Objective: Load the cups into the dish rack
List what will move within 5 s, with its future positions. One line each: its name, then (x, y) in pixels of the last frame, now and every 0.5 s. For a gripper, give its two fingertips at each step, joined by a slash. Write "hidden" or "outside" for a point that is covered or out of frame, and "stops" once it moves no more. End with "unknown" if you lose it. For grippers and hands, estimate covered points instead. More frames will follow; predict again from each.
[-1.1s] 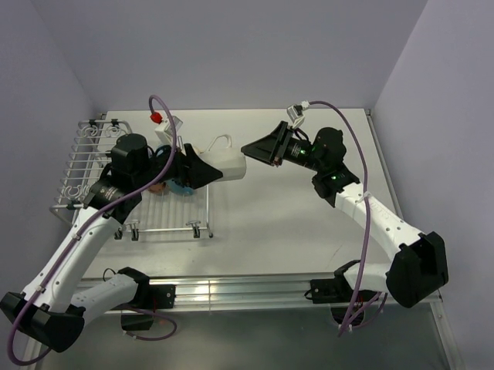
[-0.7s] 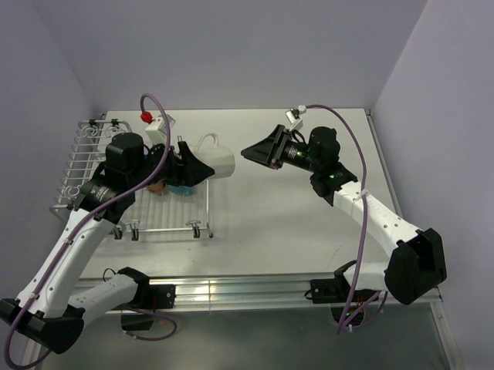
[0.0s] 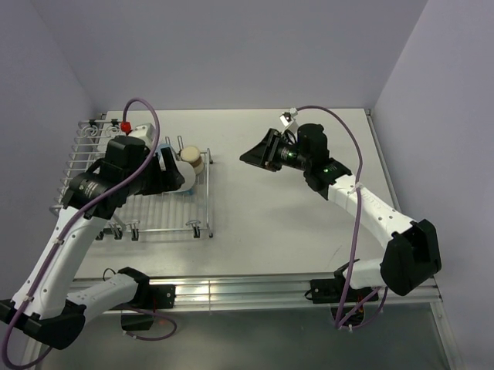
white mug: (175, 175) (165, 190) (163, 195) (162, 199) stops
robot's left gripper: (158, 182)/(182, 179) (150, 199)/(174, 192) (152, 205)/(175, 194) (152, 211)/(172, 197) (153, 212)/(172, 197) (153, 214)/(172, 200) (152, 213)/(175, 195) (152, 209)/(175, 191) (145, 195)/(171, 177) (149, 171)/(177, 161) (168, 156)/(193, 158)
robot's right gripper: (240, 157)/(246, 160) (240, 162)/(245, 164) (240, 163)/(245, 166) (240, 164)/(245, 166) (240, 165)/(245, 168) (240, 166)/(245, 168) (239, 167)/(245, 169) (239, 168)/(245, 171) (238, 169)/(244, 171) (247, 163)/(255, 166) (286, 153)/(306, 155)

